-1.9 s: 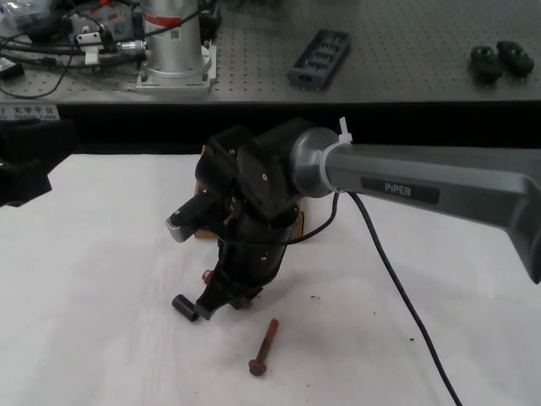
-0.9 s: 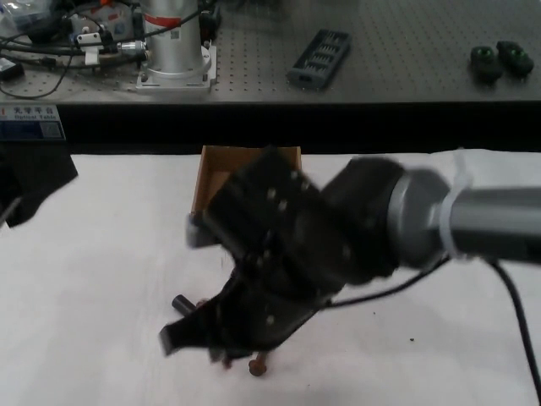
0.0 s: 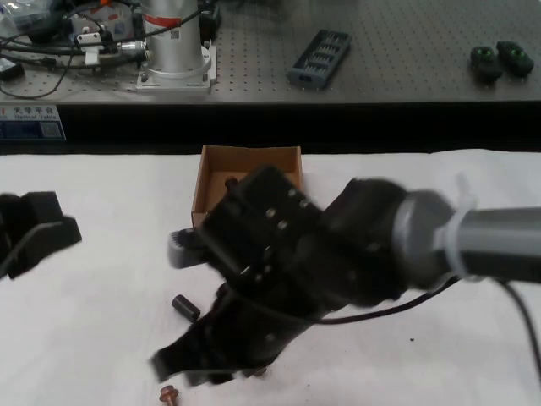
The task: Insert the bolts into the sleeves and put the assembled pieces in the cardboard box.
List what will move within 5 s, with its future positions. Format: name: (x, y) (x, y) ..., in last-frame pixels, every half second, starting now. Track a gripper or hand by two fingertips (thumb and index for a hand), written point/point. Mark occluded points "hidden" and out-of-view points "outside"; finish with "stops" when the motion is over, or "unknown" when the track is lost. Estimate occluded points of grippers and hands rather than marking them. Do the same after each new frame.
rusty flange bolt: (171, 399) (171, 399) (171, 399) hidden hidden hidden (86, 313) (86, 313) (86, 313) (87, 306) (86, 272)
human hand: outside outside outside (147, 372)/(127, 359) (87, 333)/(77, 314) outside outside outside outside outside outside
robot's left gripper: (39, 243)/(64, 230) (77, 319)/(102, 303) outside/(144, 387) (119, 401)/(159, 373) (147, 386)/(183, 359) (109, 353)/(144, 326) (72, 316)/(109, 296) (55, 314)/(89, 298) (72, 327)/(101, 312) (73, 326)/(91, 317) (80, 313)/(87, 309)
robot's right gripper: (178, 374)/(203, 366) (306, 278)/(329, 269) (330, 269)/(353, 261) (346, 216)/(370, 208) (346, 220)/(371, 211) (363, 286)/(386, 276) (356, 272)/(379, 263) (356, 272)/(379, 263) (355, 269)/(377, 260) (347, 276)/(371, 270) (344, 272)/(363, 263)

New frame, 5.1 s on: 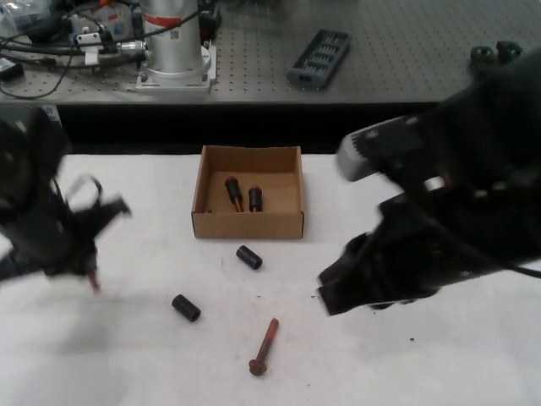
rusty flange bolt: (86, 266) (28, 189) hidden hidden hidden hidden (223, 102) (292, 167) (284, 177) (297, 185) (317, 198)
black cylindrical sleeve: (186, 308) (186, 308) (186, 308) (189, 307) (199, 280) (234, 194) (310, 260) (315, 299) (307, 274) (315, 260) (312, 255)
robot's left gripper: (79, 287)/(86, 283) (34, 183)/(40, 178) outside outside outside outside (251, 128)/(256, 125) (299, 177)/(304, 176) (283, 186)/(289, 185) (293, 190)/(298, 189) (319, 207)/(324, 206)
robot's right gripper: (336, 280)/(353, 272) (241, 287)/(257, 279) (188, 314)/(210, 300) (182, 312)/(202, 297) (197, 301)/(204, 295) (228, 158)/(236, 155) (320, 297)/(327, 293) (311, 308)/(316, 303) (307, 275)/(312, 270) (313, 263)/(318, 259) (311, 262)/(316, 257)

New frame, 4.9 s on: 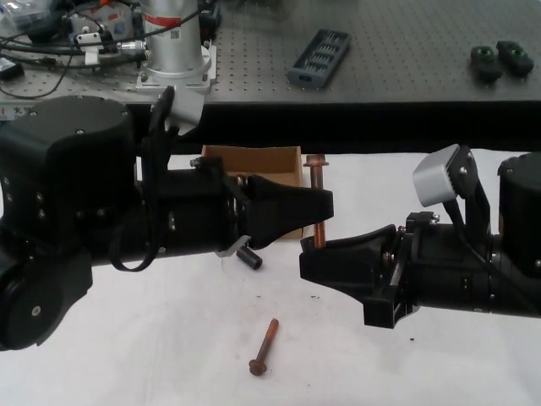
rusty flange bolt: (317, 199) (315, 195) (306, 190) (303, 186) (304, 188) (313, 173) (331, 210) (298, 172) (266, 148) (248, 176) hidden
black cylindrical sleeve: (312, 255) (312, 255) (310, 255) (309, 247) (309, 235) (316, 211) (330, 198) (296, 163) (265, 141) (247, 168) hidden
assembled bolt with black sleeve: hidden hidden hidden hidden hidden hidden hidden hidden (234, 194) (230, 194) (214, 194)
robot's left gripper: (318, 206)/(322, 205) (316, 202)/(320, 202) (308, 198)/(313, 197) (308, 197)/(313, 196) (309, 197)/(314, 196) (315, 185)/(321, 186) (280, 172)/(312, 179) (184, 109)/(215, 110) (162, 120)/(180, 119) (166, 112)/(167, 112) (175, 117)/(175, 116)
robot's right gripper: (311, 261)/(316, 257) (310, 262)/(315, 258) (309, 261)/(314, 256) (309, 251)/(314, 247) (310, 238)/(315, 234) (315, 212)/(320, 209) (324, 202)/(329, 200) (272, 133)/(277, 134) (267, 137)/(273, 139) (234, 152)/(258, 161) (282, 221)/(303, 225)

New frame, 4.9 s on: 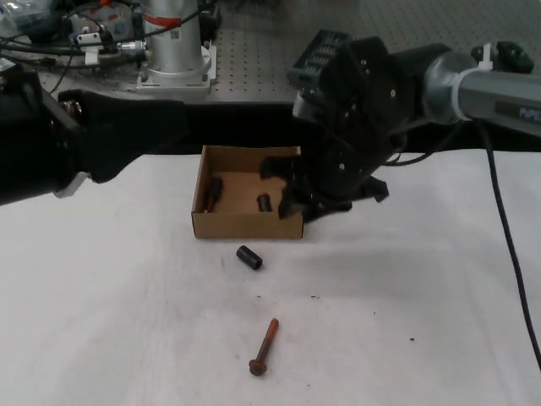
rusty flange bolt: (264, 349) (264, 349) (264, 349) (264, 349) (266, 353) hidden hidden hidden (221, 389) stops
assembled bolt with black sleeve: (265, 206) hidden hidden hidden (276, 205) hidden hidden hidden (276, 205) stops
robot's left gripper: (177, 119)/(177, 119) (63, 59)/(64, 59) outside outside outside outside outside outside/(19, 241) (145, 315)/(162, 342) (191, 353)/(204, 392) (204, 383)/outside
robot's right gripper: (279, 209)/(298, 213) (262, 283)/(286, 289) (256, 318)/(280, 327) (243, 343)/(266, 355) (252, 366)/(268, 374) outside (243, 364)/(244, 351) (242, 338)/(249, 307) (324, 180)/(347, 166) (338, 235)/(345, 237) (343, 286)/(348, 287)

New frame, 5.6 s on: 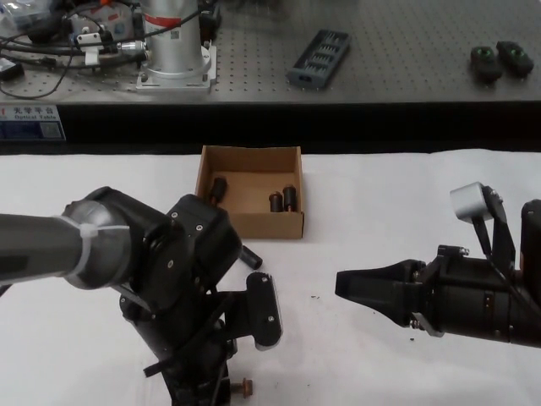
rusty flange bolt: (221, 389) (220, 395) (222, 396) (224, 304) (93, 198) (55, 191) (54, 194) (55, 194) (56, 182) (74, 136) (148, 140)
black cylindrical sleeve: (249, 257) (249, 257) (249, 257) (249, 257) (249, 257) (249, 257) (249, 257) (250, 257) (252, 258) (260, 262) (272, 265)
robot's left gripper: (217, 383)/outside (232, 395)/outside (224, 399)/outside (236, 357)/(242, 360) (101, 172)/(108, 172) (46, 187)/(54, 186) (47, 188)/(55, 187) (48, 188)/(56, 187) (47, 186)/(55, 185) (53, 114)/(60, 111) (150, 80)/(154, 75)
robot's right gripper: (343, 283)/(349, 283) (346, 280)/(351, 280) (346, 279)/(352, 280) (347, 287)/(353, 287) (291, 202)/(301, 203) (255, 244)/(269, 240) (246, 259)/(264, 251) (243, 263)/(260, 254) (249, 260)/(257, 255) (258, 248)/(266, 245) (279, 205)/(286, 202)

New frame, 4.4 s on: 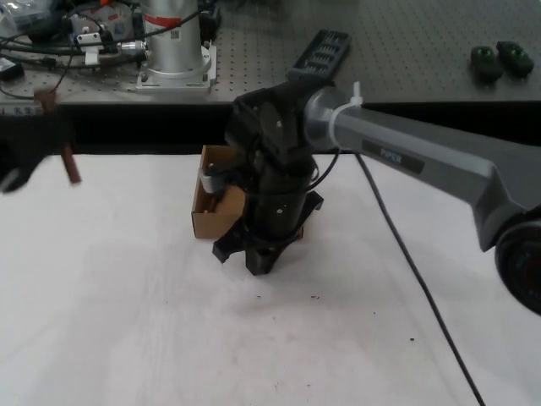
rusty flange bolt: (59, 135) (133, 139) (207, 143) (281, 146) (299, 189) (296, 199) (296, 197) (294, 191) (298, 194) (300, 195) (301, 201)
black cylindrical sleeve: (258, 261) (269, 265) (281, 268) (292, 271) (293, 269) (299, 258) (315, 246) (308, 252) (305, 255) stops
robot's left gripper: (53, 147)/(60, 145) (110, 84)/(113, 79) (278, 130)/(283, 126) (279, 147)/(284, 143) (296, 187)/(301, 184) (293, 197)/(298, 194) (291, 195)/(296, 193) (289, 185)/(294, 182) (296, 190)/(301, 187) (297, 191)/(301, 188) (299, 200)/(304, 198)
robot's right gripper: (256, 261)/(264, 257) (274, 206)/(281, 203) (292, 305)/(297, 301) (290, 276)/(294, 272) (290, 276)/(294, 272) (301, 259)/(305, 256) (311, 251)/(315, 249) (304, 256)/(308, 254) (303, 257)/(307, 255) (303, 259)/(307, 256) (300, 256)/(303, 253)

